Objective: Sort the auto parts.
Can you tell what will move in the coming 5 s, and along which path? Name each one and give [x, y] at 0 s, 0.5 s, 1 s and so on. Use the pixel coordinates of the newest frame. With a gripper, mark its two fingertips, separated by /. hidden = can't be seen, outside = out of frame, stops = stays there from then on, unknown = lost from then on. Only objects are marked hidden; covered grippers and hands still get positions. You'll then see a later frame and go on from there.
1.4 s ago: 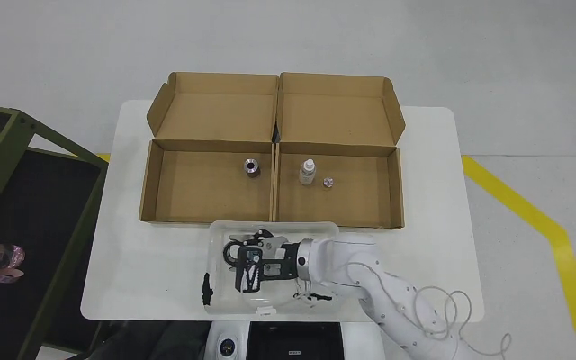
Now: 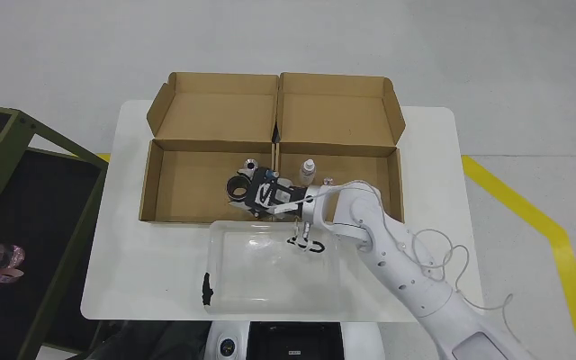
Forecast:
robot's right gripper: [230, 202]/[239, 175] [229, 195]/[239, 171] [231, 195]/[240, 172] [234, 199]/[241, 177] [235, 200]/[242, 178] [235, 199]/[242, 177] [237, 200]/[244, 176] [233, 202]/[241, 173] [225, 207]/[236, 161] [235, 216]/[251, 166] [276, 226]/[307, 166]

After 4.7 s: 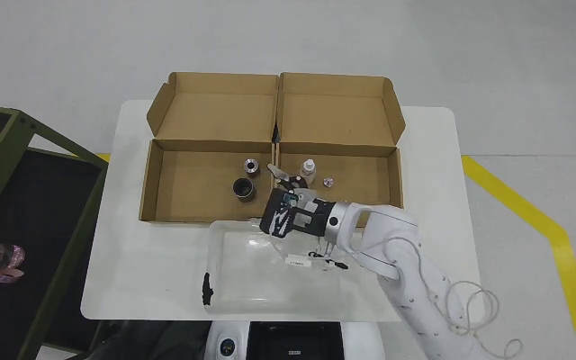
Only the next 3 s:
robot's right gripper: [250, 222]/[271, 166] [295, 227]/[332, 167] [334, 233]/[381, 185] [368, 240]/[422, 201] [383, 242]/[441, 206] stops

